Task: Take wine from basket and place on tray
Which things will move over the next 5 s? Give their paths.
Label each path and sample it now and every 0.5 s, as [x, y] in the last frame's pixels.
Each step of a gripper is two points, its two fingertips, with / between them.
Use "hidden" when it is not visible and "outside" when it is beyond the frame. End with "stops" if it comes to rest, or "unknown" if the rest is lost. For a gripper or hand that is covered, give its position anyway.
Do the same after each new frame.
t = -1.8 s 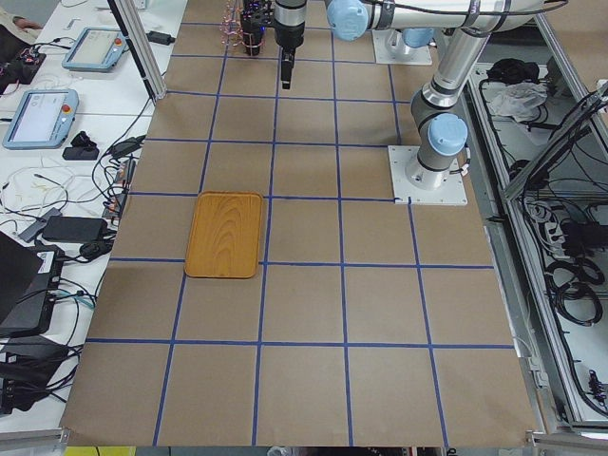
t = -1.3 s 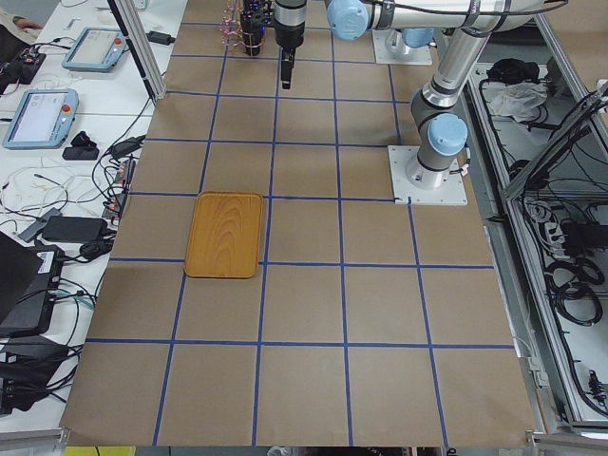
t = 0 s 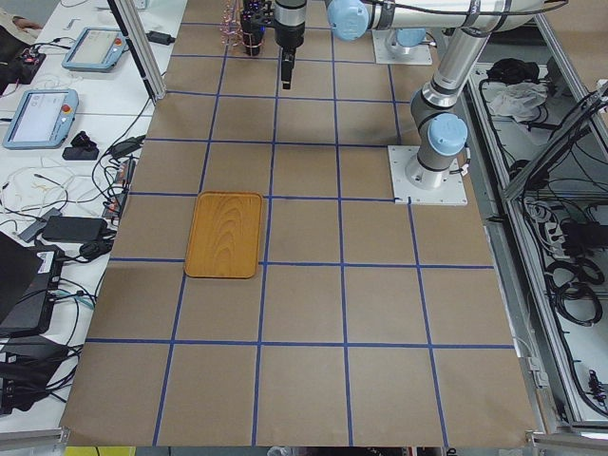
dark wine bottle: [254, 21] [254, 21] [254, 21] [254, 20] [254, 18] hidden hidden hidden hidden hidden [320, 76]
robot's left gripper: [287, 89]/[290, 69] [287, 89]/[290, 69] [287, 89]/[290, 69] [287, 89]/[290, 69] [287, 89]/[290, 70] [286, 90]/[289, 70] [286, 90]/[288, 70] [286, 90]/[289, 70] [285, 93]/[287, 73] [283, 105]/[288, 84] [283, 121]/[289, 99]
robot's right gripper: outside outside outside outside outside outside outside outside outside [309, 27]/[312, 22] [321, 54]/[324, 49]

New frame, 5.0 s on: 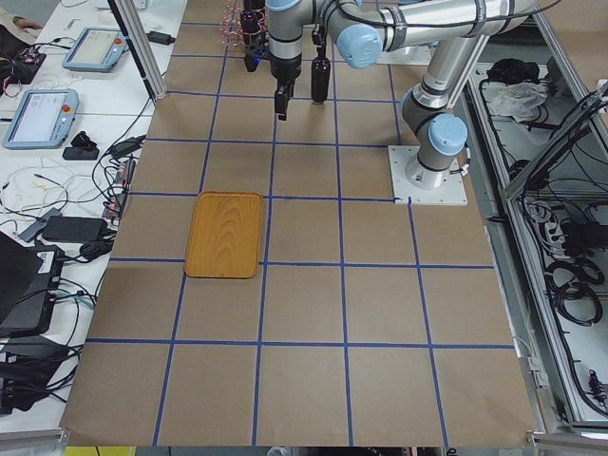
dark wine bottle: [320, 76] [321, 80] [322, 85] [324, 89] stops
robot's left gripper: [283, 122]/[289, 101] [282, 128]/[289, 105] [283, 126]/[289, 104] [284, 124]/[288, 102] [285, 122]/[288, 100] [285, 118]/[288, 96] [285, 118]/[288, 96] [286, 118]/[289, 96] [285, 109]/[288, 88] [288, 86]/[292, 66] [305, 55]/[308, 37]
robot's right gripper: [321, 55]/[324, 50] [323, 60]/[326, 54] [325, 61]/[328, 56] [322, 65]/[326, 60] [325, 66]/[328, 61] [328, 66]/[331, 61] [327, 67]/[332, 60] [325, 65]/[334, 50] [321, 45]/[326, 30] outside outside

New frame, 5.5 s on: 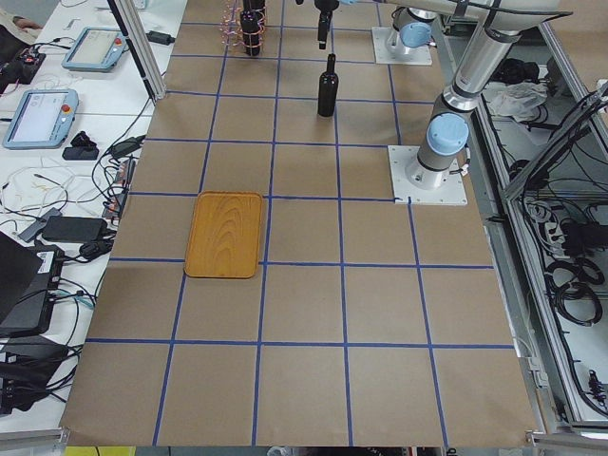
dark wine bottle: [328, 90] [328, 90] [328, 90] [327, 90] [327, 89] [309, 92] [288, 96] [264, 114] [233, 165] [225, 194] [221, 204]
robot's left gripper: [322, 49]/[326, 32] [329, 64]/[333, 48] [331, 69]/[335, 55] [332, 71]/[335, 59] [332, 68]/[333, 63] [320, 62]/[321, 56] [285, 72]/[286, 66] [254, 102]/[256, 95] [233, 145]/[235, 136] [224, 178]/[226, 169] [219, 191]/[222, 182]

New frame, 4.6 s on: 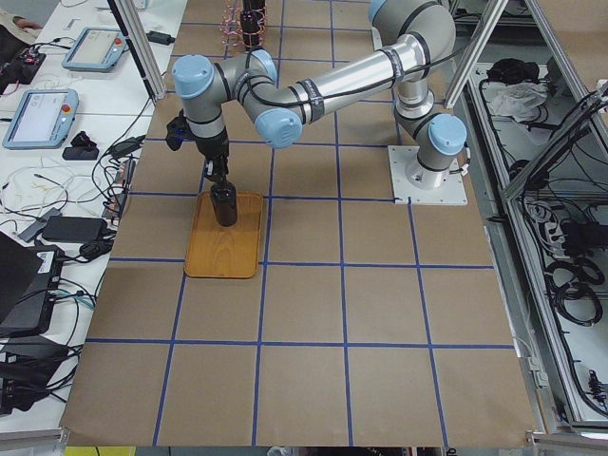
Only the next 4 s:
dark wine bottle: [223, 200] [221, 205] [218, 210] stops
robot's left gripper: [223, 183]/[225, 173] [218, 192]/[221, 183] [218, 194]/[221, 185] [221, 193]/[226, 174] [240, 159]/[246, 134] [261, 111]/[262, 88] [276, 74]/[275, 53] [287, 55]/[288, 35] [290, 57]/[291, 37]

